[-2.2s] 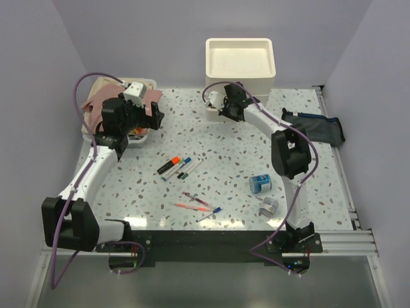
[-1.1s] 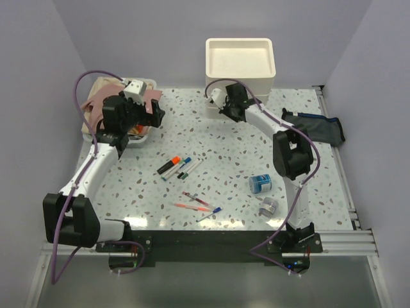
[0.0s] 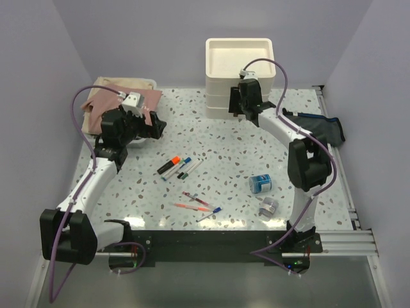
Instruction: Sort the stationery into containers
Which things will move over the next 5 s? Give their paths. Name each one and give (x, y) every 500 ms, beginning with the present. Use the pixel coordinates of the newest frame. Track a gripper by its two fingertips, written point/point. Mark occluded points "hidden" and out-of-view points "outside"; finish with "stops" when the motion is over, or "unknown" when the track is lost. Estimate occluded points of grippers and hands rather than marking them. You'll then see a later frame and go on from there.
cream drawer with brown handle: (238, 94) (238, 94) (238, 94) (238, 96) (239, 103) (239, 108) stops
robot's left gripper: (146, 118)/(165, 123) (146, 117)/(165, 122) (145, 119)/(165, 124) (143, 118)/(163, 123) (142, 118)/(162, 123) (142, 120)/(162, 125) (166, 122)/(183, 137) (165, 136)/(174, 148) (163, 144)/(171, 156) (162, 147)/(169, 159) (164, 150)/(172, 162)
robot's right gripper: (231, 106)/(243, 106) (231, 104)/(242, 104) (234, 103)/(240, 103) (237, 106)/(237, 106) (238, 116)/(238, 116) (238, 120)/(239, 120) (235, 131)/(252, 127) (239, 130)/(257, 122) (240, 120)/(258, 113) stops

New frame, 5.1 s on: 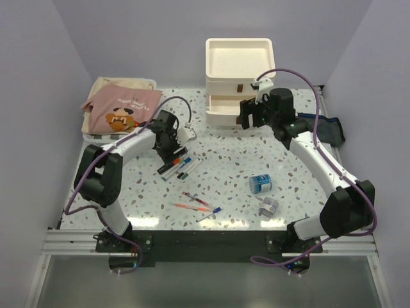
white marker with blue cap: (177, 169) (177, 169) (177, 169) (177, 169) (179, 158) (204, 114) (228, 104) (241, 106) hidden hidden hidden
robot's left gripper: (165, 150)/(172, 163) (174, 156)/(178, 165) (178, 158)/(182, 167) (183, 161)/(186, 170) (187, 158)/(188, 160) (215, 99)/(215, 101) (238, 93)/(239, 95) (237, 80)/(243, 97) (187, 121)/(187, 137) (178, 153)/(176, 165) (170, 150)/(169, 159)
robot's right gripper: (239, 118)/(257, 111) (238, 118)/(256, 111) (239, 121)/(256, 114) (241, 123)/(258, 116) (242, 122)/(259, 115) (246, 117)/(264, 110) (257, 113)/(276, 108) (260, 113)/(279, 109) (256, 117)/(274, 113) (253, 120)/(271, 114) (253, 121)/(271, 115)

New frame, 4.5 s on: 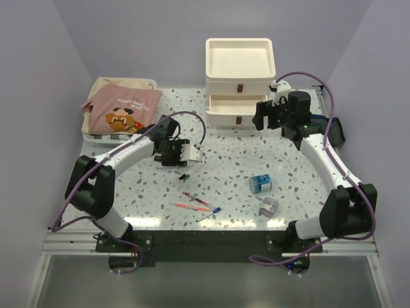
black highlighter with orange cap: hidden (167, 158) (167, 157) (182, 129) hidden hidden hidden (230, 107) stops
robot's left gripper: (178, 153)/(176, 165) (170, 150)/(169, 159) (170, 154)/(170, 159) (182, 132)/(181, 138) (217, 106)/(216, 113) (232, 97)/(232, 104) (233, 86)/(236, 101) (207, 99)/(212, 119) (192, 162)/(193, 171) (173, 165)/(173, 171) (174, 167)/(174, 171)
robot's right gripper: (253, 120)/(271, 114) (253, 121)/(271, 115) (252, 121)/(270, 116) (252, 121)/(270, 116) (258, 119)/(276, 114) (262, 118)/(281, 114) (264, 120)/(283, 116) (263, 123)/(282, 119) (259, 125)/(277, 122) (257, 128)/(274, 125) (257, 128)/(274, 125)

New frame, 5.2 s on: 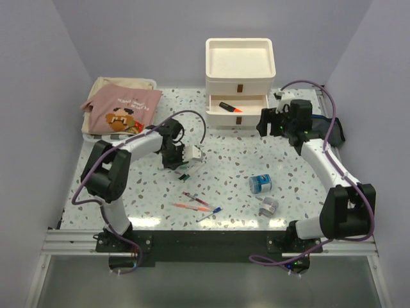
white marker with light green cap: (172, 167) hidden hidden hidden (250, 110) stops
robot's left gripper: (175, 167)/(175, 169) (208, 116)/(208, 118) (232, 102)/(232, 105) (237, 102)/(237, 106) (228, 91)/(232, 104) (205, 136)/(206, 148) (195, 167)/(196, 172) (194, 166)/(194, 169) (195, 165)/(196, 168) (196, 163)/(197, 165) (193, 161)/(193, 163)

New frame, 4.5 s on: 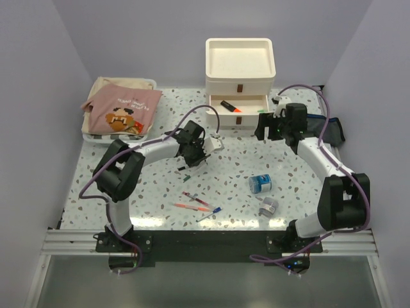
white marker with black cap: (192, 164) hidden hidden hidden (233, 112) (233, 112) (233, 112) (233, 112) (233, 112) (233, 112) hidden
white marker with dark green cap: (195, 173) (195, 173) (195, 173) (195, 173) (195, 173) (195, 173) (195, 172) (195, 171) (203, 153) hidden hidden
robot's left gripper: (196, 163)/(197, 165) (193, 158)/(194, 161) (219, 102)/(219, 104) (233, 97)/(234, 103) (222, 86)/(228, 101) (203, 151)/(205, 163) (200, 163)/(203, 172) (201, 167)/(202, 170) (205, 164)/(205, 164) (229, 109)/(229, 110) (232, 101)/(233, 104)

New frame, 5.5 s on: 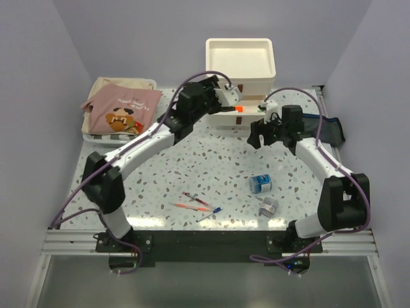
cream drawer with brown handle: (239, 110) (239, 110) (239, 109) (239, 109) (238, 108) (239, 103) (239, 95) (239, 90) stops
robot's left gripper: (213, 80)/(221, 96) (168, 122)/(184, 133) (169, 148)/(180, 159) (171, 155)/(181, 166) (173, 156)/(182, 167) (174, 157)/(183, 168) (174, 157)/(183, 168) (176, 155)/(184, 165) (176, 152)/(186, 163) (184, 154)/(184, 154) (184, 153)/(184, 153)
robot's right gripper: (247, 141)/(260, 134) (216, 183)/(214, 169) (207, 182)/(208, 170) (232, 131)/(232, 131) (236, 122)/(236, 122) (236, 115)/(236, 115) (238, 106)/(238, 106) (237, 98)/(237, 98) (243, 99)/(259, 96) (245, 95)/(256, 95) (236, 89)/(247, 89)

